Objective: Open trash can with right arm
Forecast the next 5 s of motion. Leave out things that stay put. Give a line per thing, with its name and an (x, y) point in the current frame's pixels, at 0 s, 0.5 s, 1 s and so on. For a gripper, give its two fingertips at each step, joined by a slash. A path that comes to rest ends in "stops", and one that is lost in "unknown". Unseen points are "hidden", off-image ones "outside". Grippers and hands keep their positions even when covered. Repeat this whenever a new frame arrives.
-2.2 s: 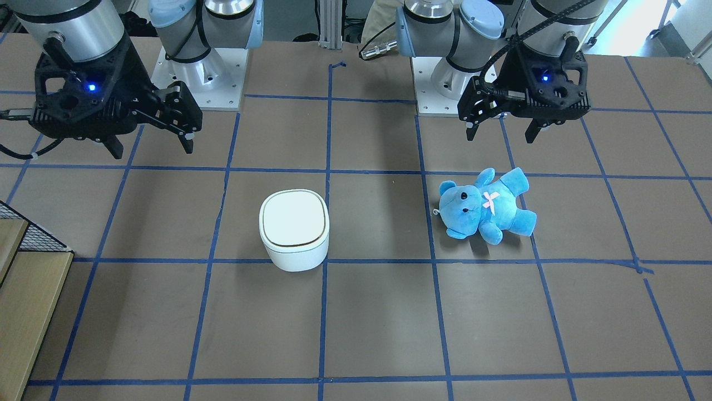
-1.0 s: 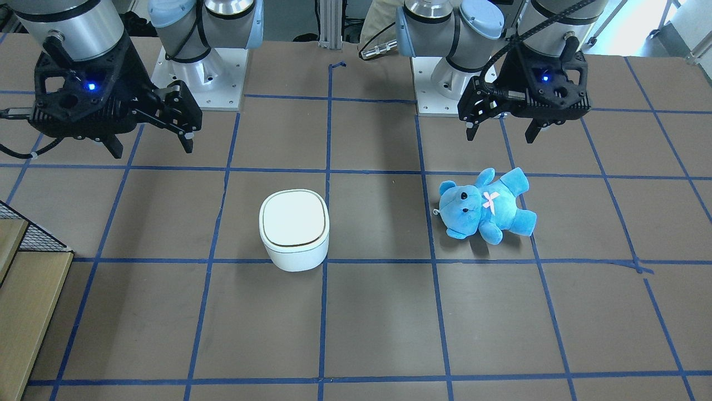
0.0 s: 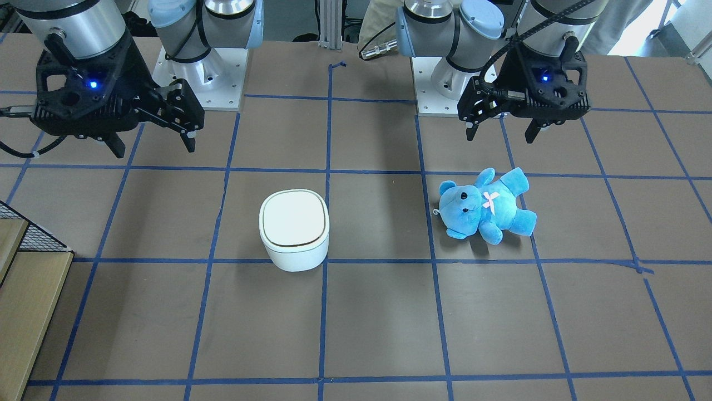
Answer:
robot's right gripper: (191, 149)/(126, 154) (251, 149)/(208, 151) (294, 140)/(294, 140) (289, 155)/(288, 155) (270, 176)/(269, 176) (269, 191)/(269, 191) (277, 203)/(277, 203) (282, 212)/(282, 212) (283, 218)/(283, 218) (283, 223)/(283, 223) (283, 225)/(283, 225)

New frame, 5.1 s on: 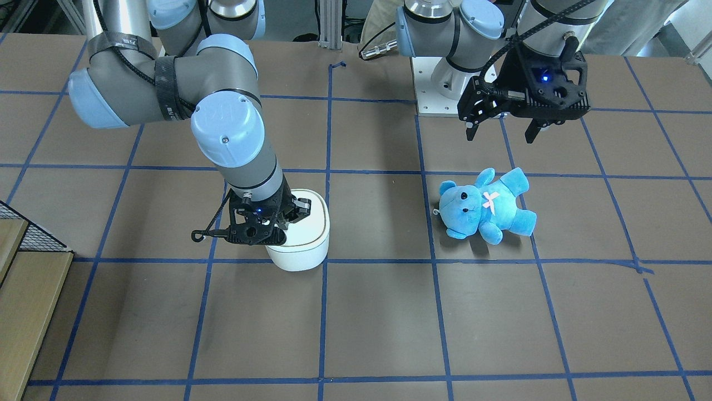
robot's right gripper: (284, 224)/(283, 224) (285, 222)/(284, 222) (284, 215)/(283, 215) (284, 208)/(284, 208) (284, 209)/(284, 209) (288, 203)/(288, 203) (288, 197)/(288, 197) (270, 179)/(269, 179) (214, 193)/(166, 197) (164, 199)/(99, 207) (177, 183)/(120, 187)

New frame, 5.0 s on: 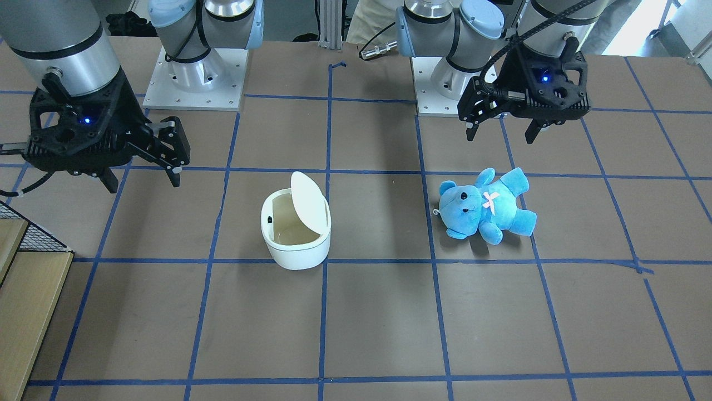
robot's right gripper: (175, 184)/(117, 190) (184, 177)/(129, 179) (184, 178)/(130, 179) (182, 178)/(127, 178) (172, 168)/(115, 167) (169, 164)/(113, 161) (169, 164)/(114, 161) (169, 164)/(113, 161) (169, 164)/(113, 161) (170, 164)/(114, 162) (179, 164)/(125, 163)

